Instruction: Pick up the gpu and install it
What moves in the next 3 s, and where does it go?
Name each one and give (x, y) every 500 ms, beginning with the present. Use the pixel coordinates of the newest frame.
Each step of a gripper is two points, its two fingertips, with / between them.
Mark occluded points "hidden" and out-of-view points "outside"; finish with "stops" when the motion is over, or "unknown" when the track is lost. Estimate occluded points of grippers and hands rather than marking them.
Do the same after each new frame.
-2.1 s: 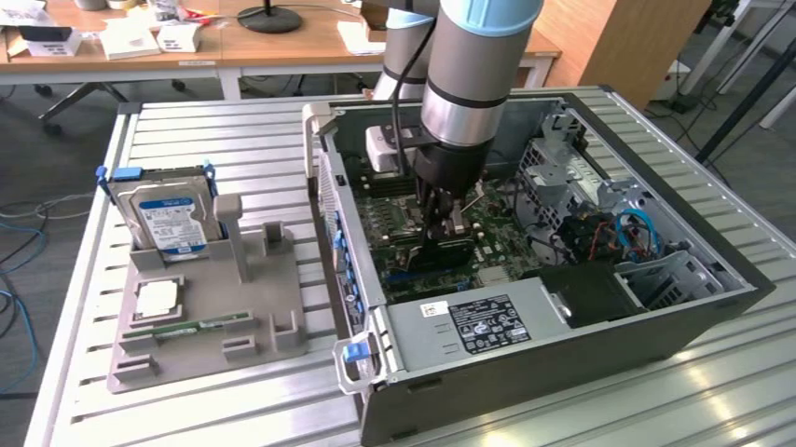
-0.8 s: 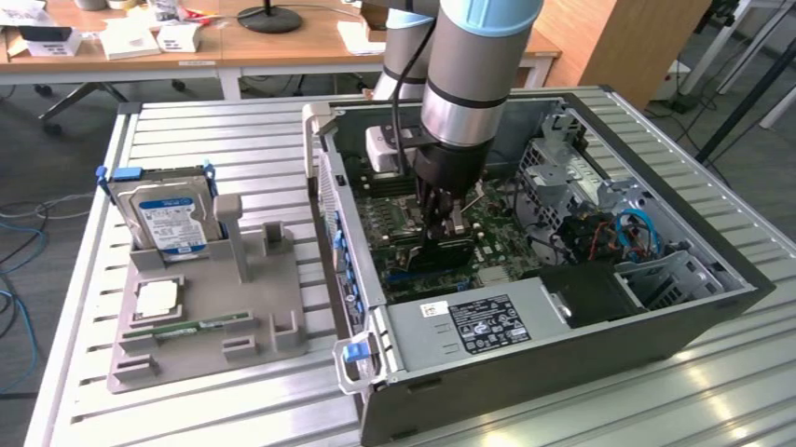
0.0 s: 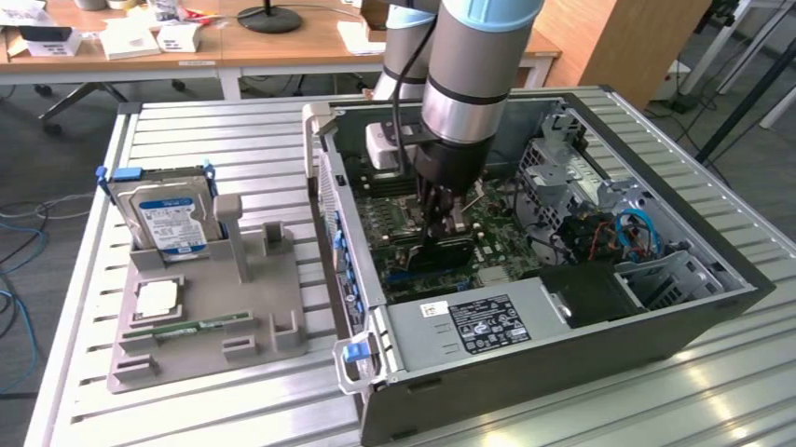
gripper: (429, 241)/(429, 241) (430, 236)/(430, 236) (430, 235)/(431, 235) (431, 232)/(431, 232) (432, 227)/(432, 228) stops

